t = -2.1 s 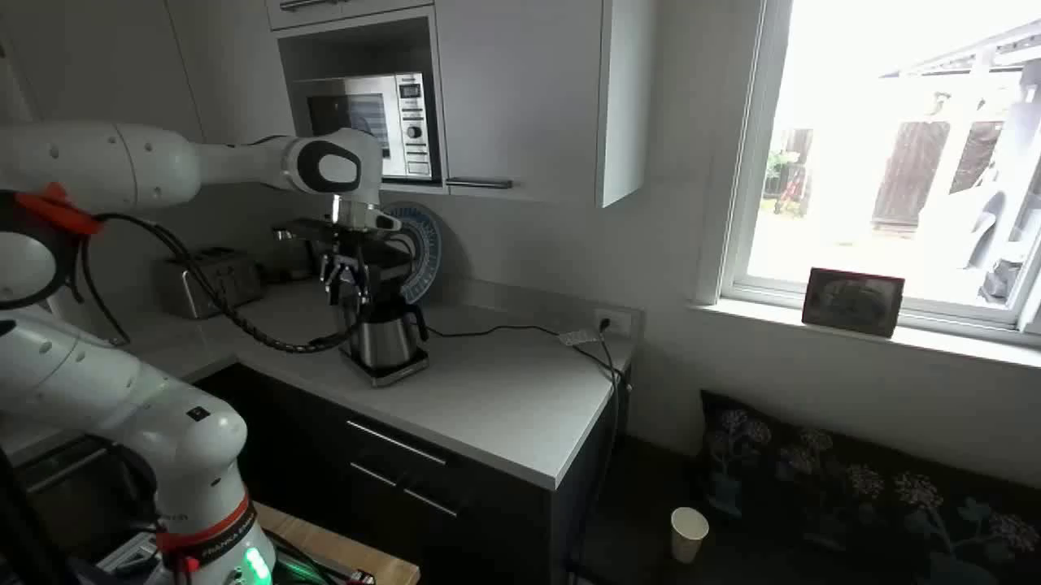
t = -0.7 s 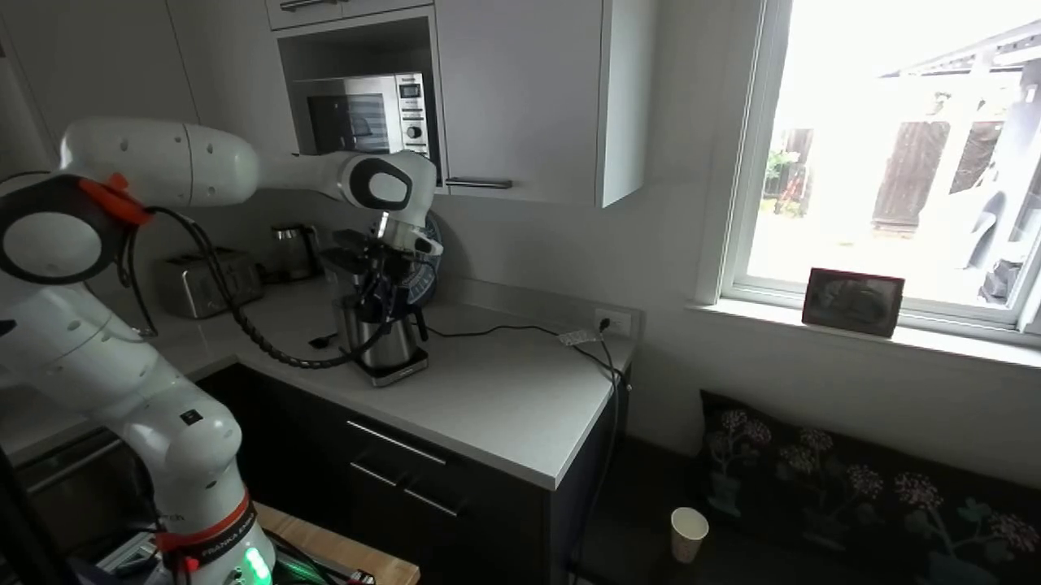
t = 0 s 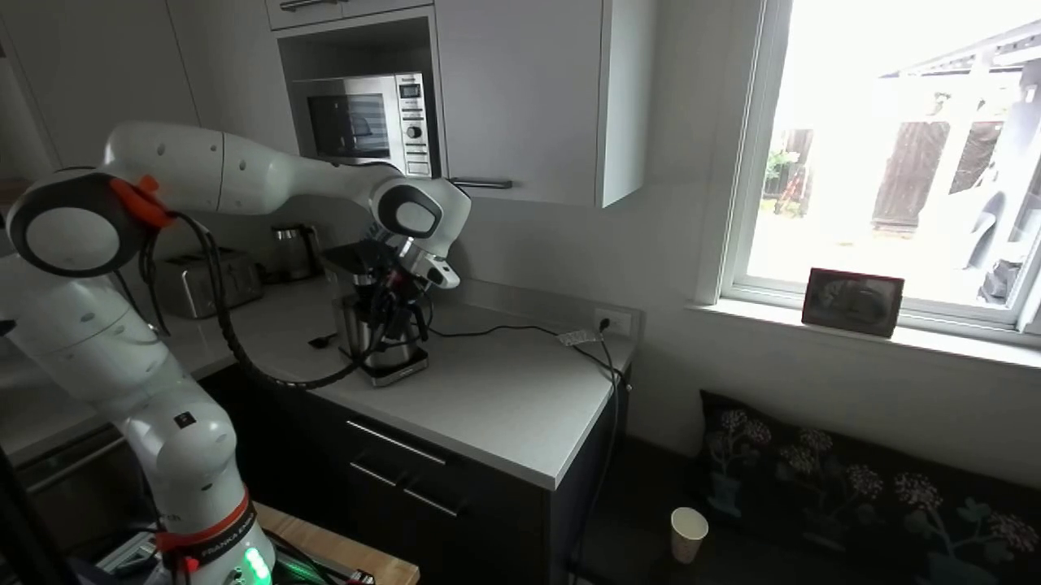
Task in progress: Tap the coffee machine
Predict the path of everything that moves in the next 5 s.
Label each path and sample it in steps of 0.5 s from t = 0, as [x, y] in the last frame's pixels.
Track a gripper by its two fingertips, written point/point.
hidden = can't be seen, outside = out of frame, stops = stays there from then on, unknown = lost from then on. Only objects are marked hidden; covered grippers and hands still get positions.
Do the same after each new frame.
gripper: [379, 352]/[373, 331] [385, 364]/[385, 340] [397, 374]/[404, 347] [407, 383]/[419, 356] [404, 387]/[421, 362] [400, 391]/[417, 367] [396, 394]/[414, 371] [400, 385]/[410, 374] [408, 380]/[408, 380] stops

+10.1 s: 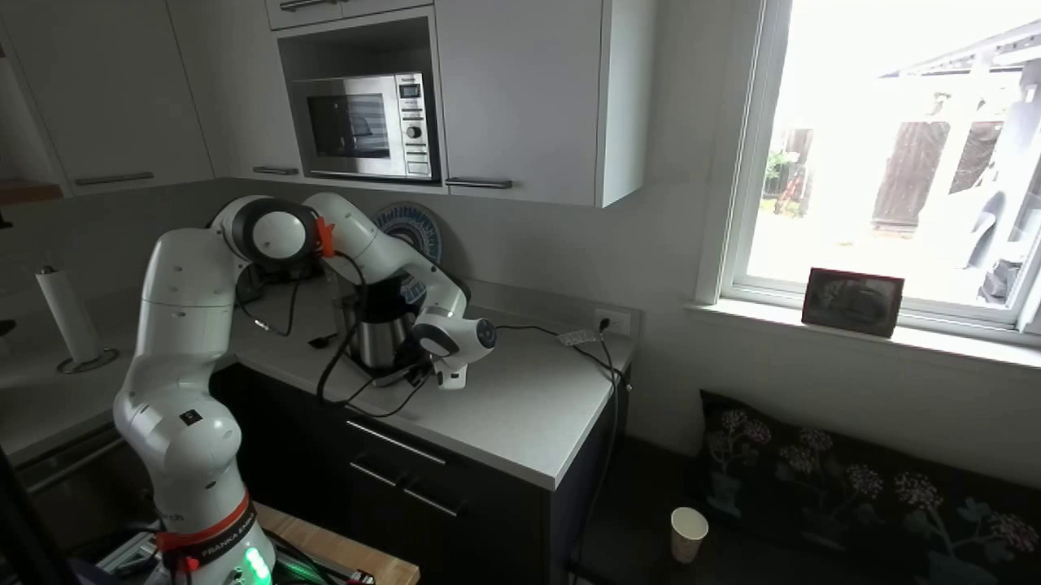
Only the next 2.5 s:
gripper: [406, 380]/[411, 375] [413, 387]/[425, 368] [428, 391]/[436, 366] [437, 382]/[435, 359] [442, 354]/[432, 332] [434, 341]/[422, 320]

